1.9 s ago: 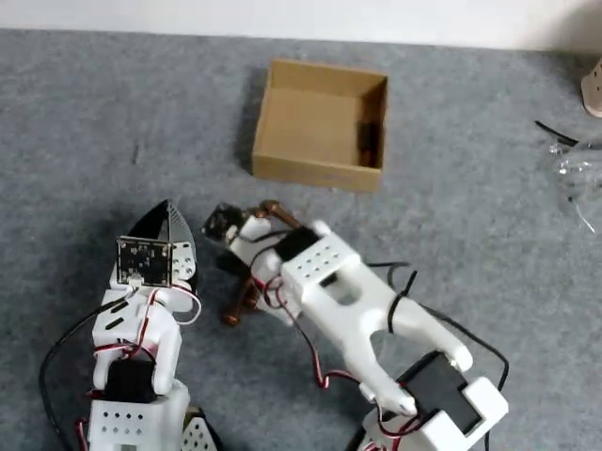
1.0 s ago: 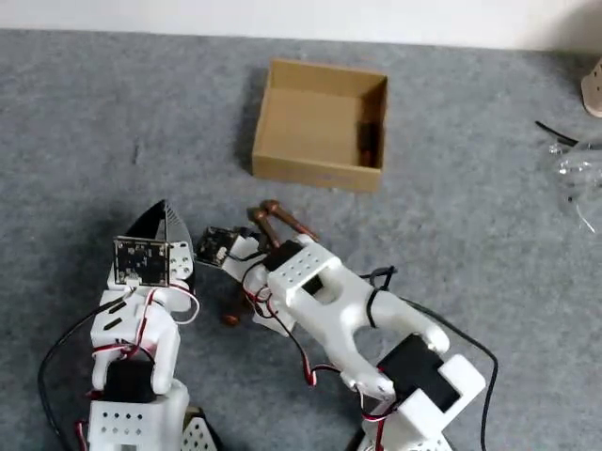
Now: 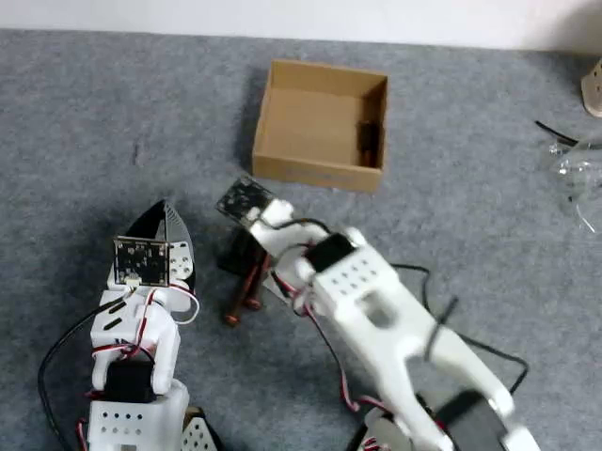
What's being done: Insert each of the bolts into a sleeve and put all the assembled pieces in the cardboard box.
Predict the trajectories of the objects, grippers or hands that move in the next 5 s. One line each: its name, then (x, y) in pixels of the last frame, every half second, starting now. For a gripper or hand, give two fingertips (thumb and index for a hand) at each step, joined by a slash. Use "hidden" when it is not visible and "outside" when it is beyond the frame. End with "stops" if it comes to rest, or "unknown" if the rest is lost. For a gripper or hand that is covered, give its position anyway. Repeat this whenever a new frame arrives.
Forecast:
left gripper: (163, 200)/(167, 201) (170, 199)/(174, 201) (178, 205)/(183, 207) (204, 190)/(210, 192) (239, 186)/(248, 187) (261, 197)/(275, 195) (265, 208)/(286, 201) (265, 214)/(289, 201) (264, 215)/(290, 199) (270, 220)/(294, 203) (275, 223)/(297, 206)
right gripper: (283, 267)/(295, 253) (326, 282)/(341, 272) (336, 292)/(352, 283) (341, 287)/(357, 279) (344, 280)/(360, 273) stops

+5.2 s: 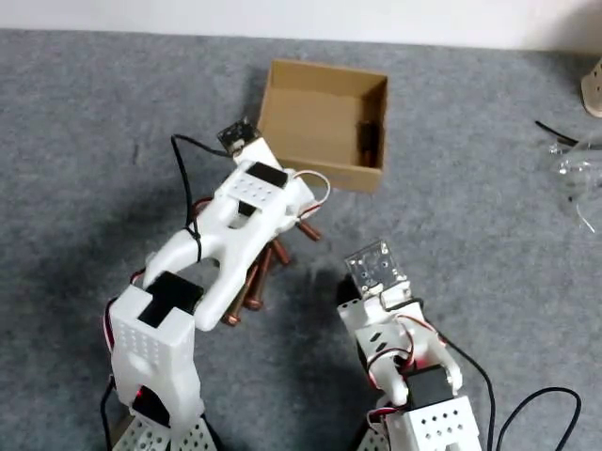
copper bolt: (294, 219) (294, 219) (292, 221) (289, 223) (286, 225) (291, 231) (300, 243) (290, 246) hidden hidden (272, 195)
left gripper: (276, 223)/(298, 206) (276, 222)/(298, 205) (279, 224)/(298, 210) (279, 224)/(293, 215) (277, 223)/(288, 217) (283, 226)/(294, 222) (292, 234)/(304, 232) (278, 231)/(291, 230) (264, 221)/(278, 219) (265, 211)/(281, 211) (266, 202)/(283, 203)

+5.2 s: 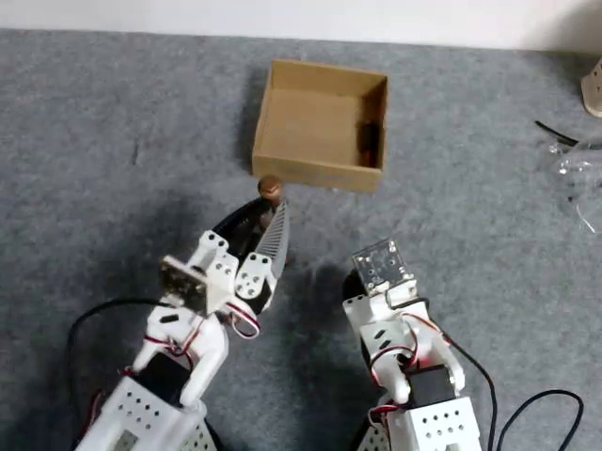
copper bolt: (272, 195) (269, 195) (270, 197) (278, 202) (286, 206) (286, 208) (286, 209) (279, 205) (286, 217) (304, 228) (320, 234)
black sleeve: hidden hidden (330, 253) (324, 235) (314, 241) (313, 245) (311, 248) (304, 253) (307, 250) (312, 244) (321, 240)
left gripper: (266, 198)/(284, 199) (264, 198)/(283, 199) (267, 200)/(286, 201) (275, 206)/(295, 207) (282, 211)/(303, 213) (283, 213)/(302, 215) (283, 215)/(301, 217) (276, 210)/(294, 212) (283, 221)/(301, 221) (294, 228)/(320, 230) (273, 212)/(296, 216)
right gripper: (351, 276)/(367, 270) (331, 266)/(348, 258) (317, 249)/(335, 240) (310, 228)/(328, 218) (300, 233)/(317, 222) (298, 236)/(314, 225) (296, 240)/(312, 229) (289, 244)/(304, 232) (293, 242)/(309, 231) (300, 237)/(317, 226) (308, 233)/(327, 223)

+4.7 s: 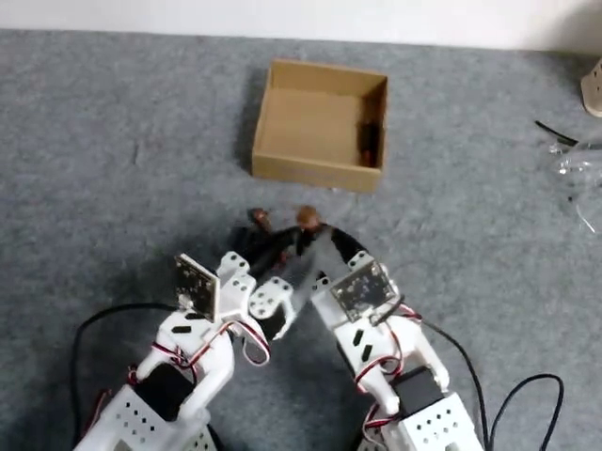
copper bolt: (312, 230) (326, 236) (334, 233) (346, 225) (344, 211) (339, 196) (334, 181) (333, 149) (334, 115) hidden hidden
black sleeve: (314, 241) (326, 240) (334, 237) (346, 229) (345, 216) (340, 201) (336, 187) hidden hidden hidden hidden
left gripper: (298, 228)/(329, 232) (256, 201)/(274, 205) (238, 189)/(246, 192) (229, 196)/(235, 198) (225, 198)/(231, 200) (223, 198)/(228, 201) (220, 198)/(225, 201) (217, 196)/(223, 198) stops
right gripper: (303, 235)/(321, 225) (311, 231)/(332, 221) (320, 227)/(341, 217) (331, 219)/(355, 209) (331, 207)/(354, 197) (328, 193)/(349, 185) (324, 180)/(344, 173) (325, 155)/(344, 148) (326, 128)/(344, 123) (325, 139)/(343, 133) (324, 139)/(347, 132)
human hand: outside outside outside outside outside outside outside outside (447, 439)/(420, 416) (412, 440)/(406, 419) (421, 446)/(435, 429)

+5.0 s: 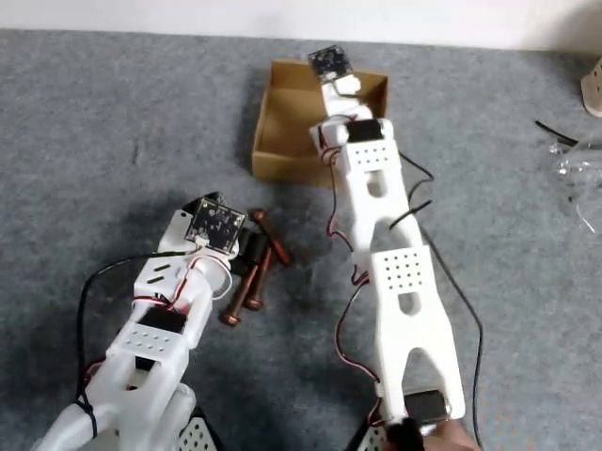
left gripper: (216, 193)/(222, 195) (216, 193)/(222, 195) (216, 193)/(222, 195) (216, 193)/(222, 195) (216, 193)/(222, 195) (202, 190)/(208, 192) (175, 179)/(181, 180) (164, 175)/(169, 176) (156, 173)/(163, 174) (150, 172)/(157, 173) (150, 172)/(157, 173)
right gripper: (324, 139)/(347, 132) (329, 132)/(354, 124) (333, 105)/(357, 99) (352, 50)/(378, 52) (341, 147)/(365, 146) (310, 230)/(330, 224) (283, 246)/(303, 238) (266, 249)/(287, 243) (250, 252)/(272, 248) (240, 253)/(262, 251) (252, 243)/(272, 243)

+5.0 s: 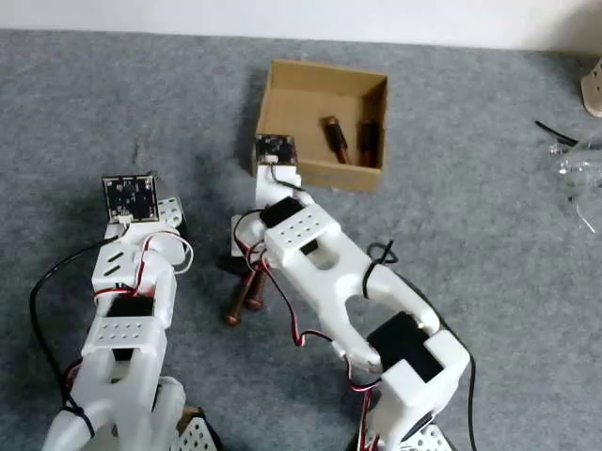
black sleeve: hidden hidden hidden hidden hidden hidden hidden hidden hidden (392, 245) (404, 263)
copper bolt: (260, 279) (260, 279) (263, 278) (264, 276) (266, 270) stops
left gripper: (150, 172)/(157, 173) (150, 172)/(157, 173) (150, 172)/(157, 173) (150, 172)/(157, 173) (150, 172)/(157, 173) (150, 172)/(157, 173) (150, 172)/(157, 173) (151, 174)/(157, 174) (151, 176)/(158, 177) (152, 179)/(159, 179) (168, 185)/(175, 186)
right gripper: (252, 243)/(272, 243) (248, 250)/(268, 249) (245, 252)/(266, 251) (245, 249)/(265, 247) (245, 245)/(262, 241) (246, 242)/(264, 239) (256, 232)/(273, 229) (284, 232)/(302, 230) (325, 239)/(344, 238) (366, 245)/(386, 245) (392, 266)/(413, 267)

